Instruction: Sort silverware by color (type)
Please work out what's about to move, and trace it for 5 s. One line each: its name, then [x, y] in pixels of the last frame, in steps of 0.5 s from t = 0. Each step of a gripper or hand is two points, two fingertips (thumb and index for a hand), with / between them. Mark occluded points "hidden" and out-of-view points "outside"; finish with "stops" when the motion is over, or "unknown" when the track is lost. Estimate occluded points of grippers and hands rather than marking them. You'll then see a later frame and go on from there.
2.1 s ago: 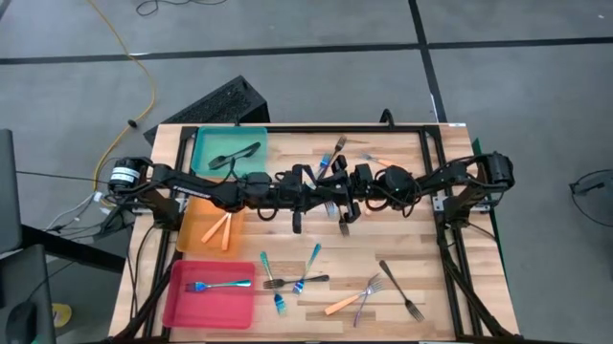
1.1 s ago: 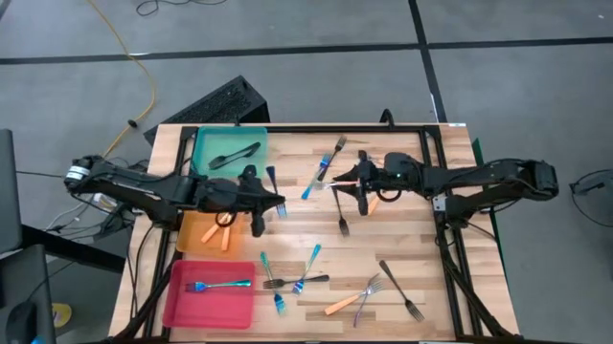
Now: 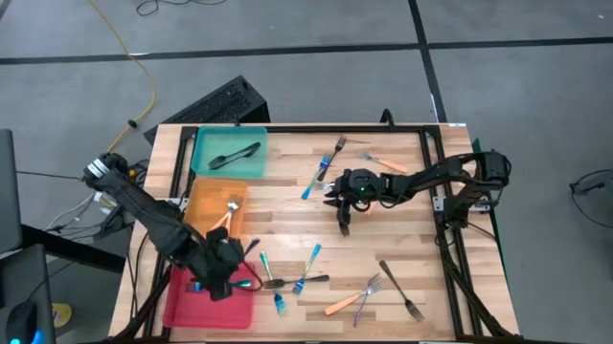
iridescent fork: [239, 260] hidden hidden [219, 291] [219, 297] stops
robot's left gripper: [238, 270]/[238, 270] [209, 286]/[209, 286] [203, 290]/[203, 290] [205, 290]/[205, 290] [207, 293]/[207, 293] [211, 296]/[210, 298] [209, 296]/[207, 302] [211, 295]/[209, 302] [226, 271]/[227, 278] [256, 215]/[258, 223] [265, 197]/[267, 204]
robot's right gripper: [323, 202]/[325, 196] [322, 204]/[324, 199] [322, 205]/[323, 199] [322, 205]/[323, 199] [322, 205]/[324, 199] [322, 205]/[324, 199] [322, 205]/[324, 199] [322, 205]/[324, 199] [320, 203]/[322, 197] [319, 203]/[320, 198] [315, 194]/[315, 188]

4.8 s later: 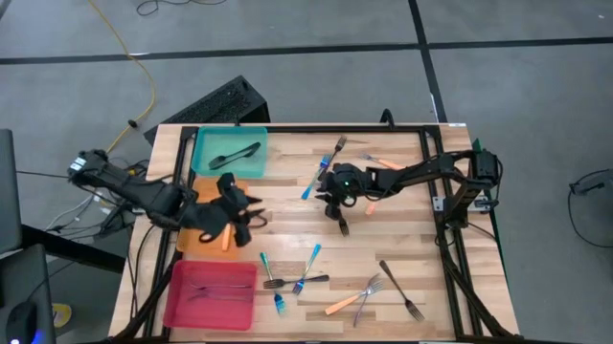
wooden-handled fork: [342, 183] [342, 183] [342, 183] [342, 183] [342, 183] [342, 183] [342, 181] [324, 159] [311, 168] [295, 189] [285, 193]
robot's left gripper: [262, 202]/[265, 209] [271, 205]/[273, 212] [278, 210]/[280, 217] [278, 210]/[280, 217] [278, 209]/[280, 217] [278, 210]/[280, 217] [278, 209]/[280, 216] [279, 205]/[280, 212] [279, 194]/[280, 201] [280, 192]/[280, 199] [280, 192]/[281, 204]
robot's right gripper: [315, 197]/[316, 191] [328, 191]/[328, 185] [346, 186]/[345, 180] [344, 185]/[344, 177] [343, 186]/[342, 174] [342, 187]/[341, 177] [345, 183]/[344, 180] [326, 163]/[327, 161] [311, 169]/[311, 166] [290, 192]/[289, 189] [285, 195]/[284, 192]

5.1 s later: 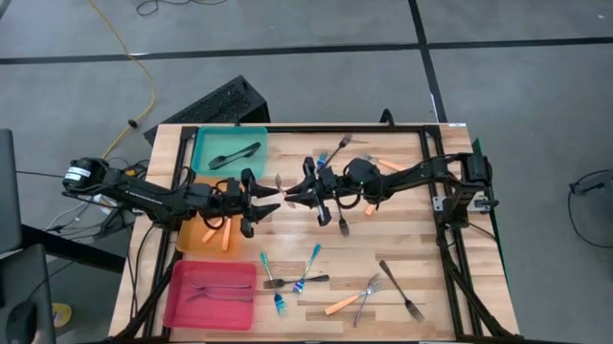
wooden-handled fork: [285, 192] [284, 193] [284, 195] [284, 195] [284, 192] [279, 186] [263, 184] [243, 198] [223, 212] [217, 218] [219, 217]
robot's left gripper: [280, 193]/[281, 205] [293, 198]/[294, 210] [298, 203]/[299, 215] [296, 201]/[297, 209] [296, 200]/[296, 204] [293, 197]/[294, 200] [268, 189]/[270, 191] [232, 210]/[235, 211] [214, 227]/[217, 228] [222, 235]/[225, 235] [219, 233]/[223, 233]
robot's right gripper: [285, 196]/[284, 192] [284, 196]/[282, 193] [284, 199]/[282, 195] [284, 199]/[282, 195] [283, 200]/[282, 194] [289, 195]/[285, 180] [313, 186]/[312, 172] [323, 190]/[323, 177] [320, 199]/[320, 186] stops

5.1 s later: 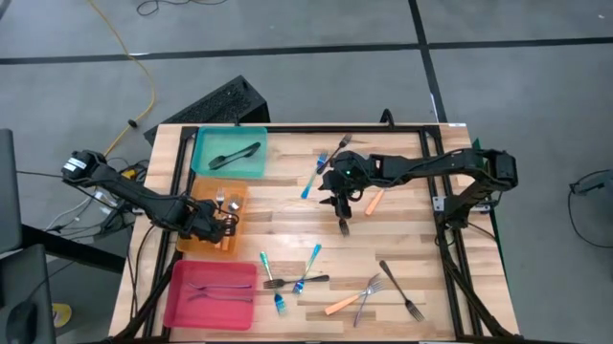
wooden-handled fork: [219, 217] [225, 222] [228, 222] [232, 224] [233, 225] [233, 225] [233, 225] [230, 224] [226, 223] stops
wooden-handled fork: [229, 223] [232, 223] [235, 223] [241, 223] [245, 223] [245, 223] [245, 223] [242, 222] [238, 220] stops
robot's left gripper: [219, 233]/[223, 233] [223, 232]/[228, 232] [227, 232]/[232, 232] [236, 231]/[241, 231] [243, 230]/[248, 230] [253, 219]/[254, 220] [259, 221]/[259, 221] [253, 222]/[253, 222] [247, 212]/[247, 212] [269, 200]/[269, 200] [273, 192]/[274, 193]
robot's right gripper: [320, 203]/[319, 190] [320, 203]/[319, 190] [320, 203]/[319, 190] [320, 203]/[319, 191] [320, 203]/[319, 191] [320, 202]/[319, 189] [320, 202]/[319, 189] [320, 202]/[319, 189] [320, 202]/[319, 190] [324, 180]/[327, 169] [338, 168]/[345, 159]

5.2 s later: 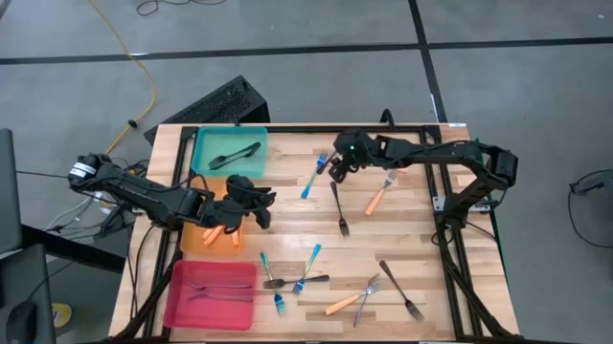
human hand: outside outside outside outside outside [359, 339]/[356, 320] [357, 330]/[351, 311] [360, 327]/[355, 307] [361, 328]/[357, 309] [363, 331]/[359, 314] [367, 337]/[363, 321]
robot's right gripper: [329, 161]/[336, 152] [321, 173]/[324, 161] [321, 175]/[324, 164] [337, 145]/[345, 137] [342, 158]/[339, 147] [335, 160]/[330, 149] [337, 158]/[331, 149] [337, 157]/[332, 148] [339, 159]/[335, 152] [339, 158]/[339, 157] [341, 158]/[341, 157]

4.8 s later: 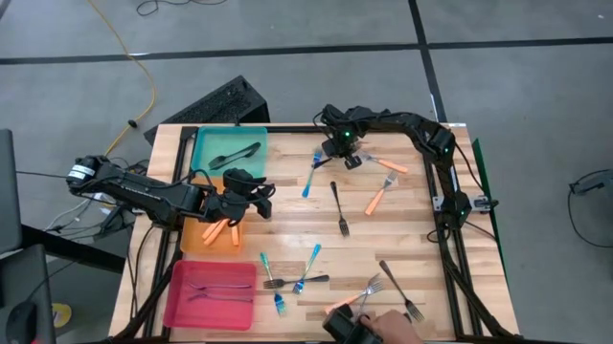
black fork: [337, 155] [340, 153] [336, 160] [313, 157] [293, 151] [294, 156] [290, 165] [284, 177] [281, 176] stops
human hand: [365, 334]/[361, 318] [371, 341]/[367, 325] [369, 342]/[364, 338] outside outside outside outside outside outside outside outside
robot's left gripper: [267, 179]/[273, 184] [267, 179]/[273, 184] [267, 180]/[274, 185] [266, 178]/[273, 183] [273, 173]/[280, 179] [281, 172]/[283, 182] [278, 173]/[280, 183] [277, 172]/[279, 182] [276, 168]/[278, 178] [275, 165]/[278, 172] [276, 166]/[276, 166]
robot's right gripper: [340, 159]/[339, 158] [341, 156]/[341, 155] [337, 162]/[337, 161] [313, 162]/[313, 162] [282, 140]/[282, 139] [292, 141]/[292, 140] [278, 175]/[278, 174] [281, 178]/[281, 177] [277, 181]/[277, 179] [275, 177]/[275, 176] [275, 176]/[275, 173]

